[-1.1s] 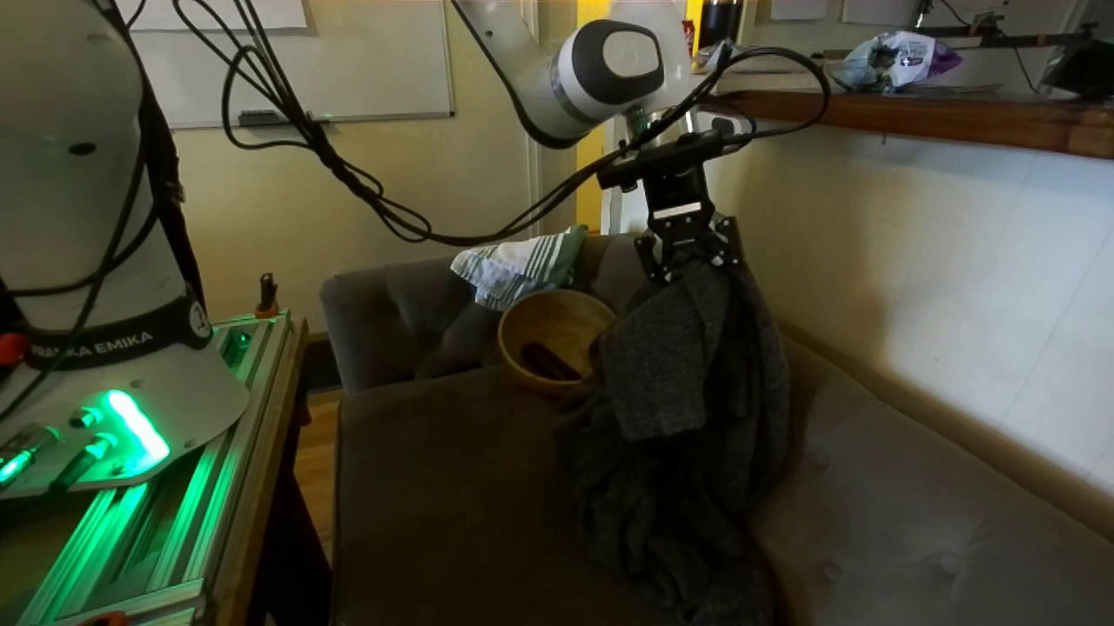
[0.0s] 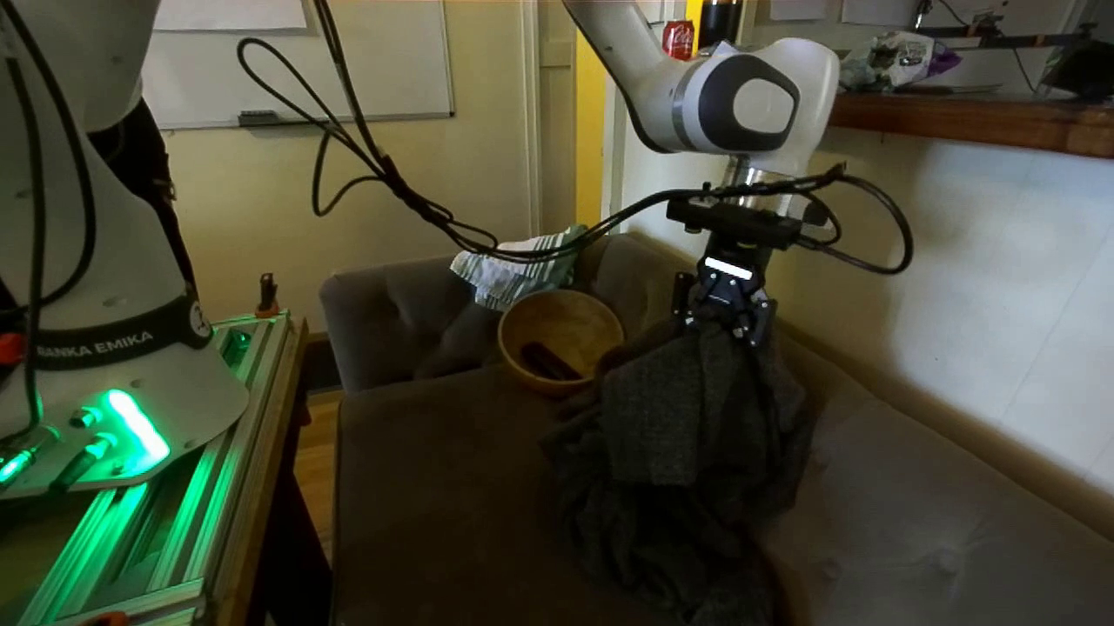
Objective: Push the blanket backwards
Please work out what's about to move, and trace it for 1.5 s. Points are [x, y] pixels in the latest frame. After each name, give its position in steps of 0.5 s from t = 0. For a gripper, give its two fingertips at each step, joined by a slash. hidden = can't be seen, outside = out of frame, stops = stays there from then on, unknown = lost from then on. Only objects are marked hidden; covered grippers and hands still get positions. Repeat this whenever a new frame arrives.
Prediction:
dark gray blanket: [674, 475] [670, 489] [667, 498] [665, 503]
gripper: [705, 352]/[705, 352] [700, 378]/[700, 378] [700, 412]/[698, 408] [733, 425]/[707, 396]

